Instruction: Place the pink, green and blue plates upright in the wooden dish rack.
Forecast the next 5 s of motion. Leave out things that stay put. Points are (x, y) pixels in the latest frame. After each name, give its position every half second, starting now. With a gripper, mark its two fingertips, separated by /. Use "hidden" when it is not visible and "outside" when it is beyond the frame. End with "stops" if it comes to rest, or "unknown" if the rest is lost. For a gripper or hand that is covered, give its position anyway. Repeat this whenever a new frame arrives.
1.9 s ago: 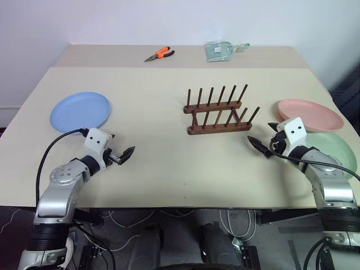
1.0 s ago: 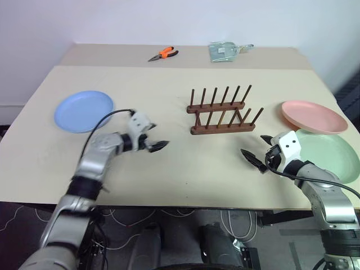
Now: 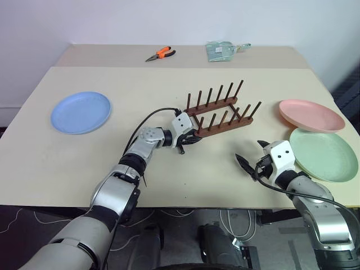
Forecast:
wooden dish rack: (219, 113) (213, 128) (212, 131) (210, 127) (208, 119) (210, 119) (206, 119) (204, 118) (208, 117) stops
pink plate: (312, 116) (312, 116) (313, 117) (308, 117) (308, 117) (312, 117) (313, 105) (315, 71) (273, 75) (247, 80) (246, 89)
green plate: (323, 155) (323, 155) (324, 156) (321, 154) (321, 155) (324, 156) (320, 152) (318, 150) (322, 153) (325, 155) (325, 155)
left gripper: (195, 130)/(202, 137) (183, 135)/(188, 152) (176, 155)/(179, 162) (184, 148)/(187, 150) (181, 137)/(183, 139) (171, 128)/(172, 129) (200, 140)/(201, 142) (193, 126)/(194, 128) (188, 128)/(190, 131) (186, 130)/(187, 133) (187, 132)/(188, 134)
right gripper: (235, 154)/(257, 141) (258, 160)/(281, 148) (248, 161)/(254, 157) (237, 148)/(240, 146) (238, 142)/(241, 140) (289, 134)/(305, 116) (305, 120)/(309, 114) (291, 101)/(294, 98) (262, 96)/(266, 93) (246, 94)/(251, 92) (251, 95)/(256, 92)

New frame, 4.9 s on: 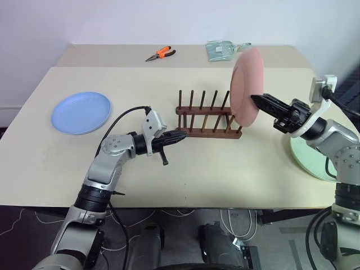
pink plate: (246, 87) (246, 97) (254, 99) (258, 100) (257, 99) (256, 99) (256, 99) (256, 99) (256, 99) (258, 99) (260, 100)
green plate: (325, 155) (325, 155) (325, 154) (325, 152) (336, 111) (290, 56) (237, 54) (220, 86) (217, 97) stops
blue plate: (82, 113) (82, 113) (82, 113) (82, 113) (80, 114) (80, 114) (80, 114) (80, 114) (80, 114) (84, 112) (93, 106)
left gripper: (187, 132)/(188, 134) (188, 131)/(189, 133) (189, 134)/(190, 136) (193, 137)/(194, 139) (191, 134)/(192, 136) (184, 129)/(185, 132) (180, 129)/(181, 131) (181, 130)/(182, 131) (146, 112)/(158, 117) (88, 101)/(108, 106) (77, 112)/(85, 115)
right gripper: (250, 96)/(255, 93) (254, 92)/(260, 88) (273, 128)/(290, 118) (294, 157)/(300, 156) (309, 122)/(315, 120) (280, 59)/(291, 57) (238, 46)/(249, 45) (221, 66)/(227, 66) (221, 75)/(239, 58) (203, 111)/(222, 79) (185, 132)/(201, 102)

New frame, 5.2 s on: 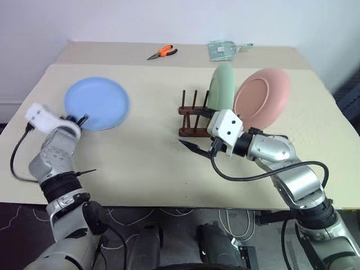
pink plate: (262, 100) (253, 98) (255, 99) (253, 98) (254, 98) (252, 98) (252, 98) (251, 97) (255, 99) (256, 99) (249, 98)
green plate: (220, 97) (214, 97) (215, 97) (214, 97) (214, 97) (213, 97) (213, 97) (212, 97) (215, 97) stops
blue plate: (97, 104) (166, 72) (158, 71) (169, 59) (183, 66) (187, 75) (186, 86) (184, 97) (188, 98) stops
left gripper: (72, 116)/(76, 119) (133, 69)/(134, 73) (132, 66)/(121, 70) (31, 58)/(58, 50) (133, 97)/(155, 110) (145, 105)/(164, 121) (147, 109)/(166, 126) (150, 113)/(168, 130) (149, 114)/(166, 131) (149, 116)/(166, 132) (150, 119)/(166, 136)
right gripper: (178, 140)/(193, 111) (161, 120)/(164, 91) (157, 112)/(154, 106) (158, 89)/(161, 86) (175, 70)/(182, 69) (180, 74)/(187, 74) (175, 79)/(187, 77) (171, 84)/(187, 81) (234, 89)/(249, 84) (280, 95)/(292, 89) (266, 108)/(269, 105)

